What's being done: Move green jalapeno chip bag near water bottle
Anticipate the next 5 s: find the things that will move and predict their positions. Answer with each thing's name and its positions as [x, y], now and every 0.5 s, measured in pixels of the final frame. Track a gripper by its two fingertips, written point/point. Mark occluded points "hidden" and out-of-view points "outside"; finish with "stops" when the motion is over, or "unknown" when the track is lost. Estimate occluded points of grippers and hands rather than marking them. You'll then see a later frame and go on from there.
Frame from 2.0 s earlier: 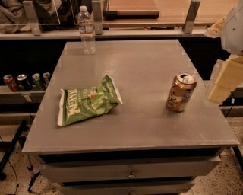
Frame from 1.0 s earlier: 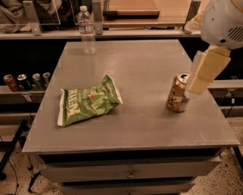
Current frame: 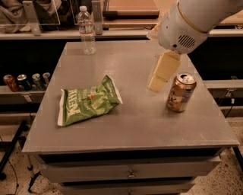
robot gripper with yellow fingers: [151, 94]/[147, 37] [139, 94]/[134, 39] [126, 94]/[118, 45] [122, 95]/[112, 51] [120, 98]/[110, 57] [118, 101]/[107, 61] [114, 102]/[104, 62] [111, 104]/[101, 65] [108, 106]/[99, 70] [105, 105]/[98, 76] [101, 99]/[97, 83]

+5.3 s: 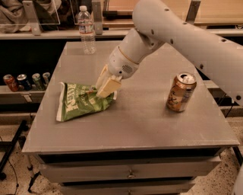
green jalapeno chip bag: [85, 100] [88, 95] [92, 85] [98, 74] [101, 67] [104, 62] [110, 57] [116, 52] [117, 47] [116, 45] [115, 46]
robot gripper with yellow fingers: [99, 96]/[96, 88] [101, 87]/[98, 82] [104, 77]/[102, 72] [110, 67]/[108, 63] [113, 60]/[111, 56] [115, 56]/[113, 52] [120, 52]/[118, 48] [125, 48]/[124, 44] [126, 44]/[125, 40] [125, 42]/[124, 39] [123, 43]/[123, 38]

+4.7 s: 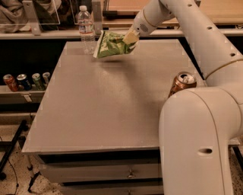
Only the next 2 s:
green jalapeno chip bag: [115, 44] [115, 47] [114, 50] stops
robot gripper with yellow fingers: [125, 42]/[123, 38] [123, 44]/[122, 39] [121, 45]/[121, 39] [119, 48]/[121, 38] [118, 52]/[122, 35]

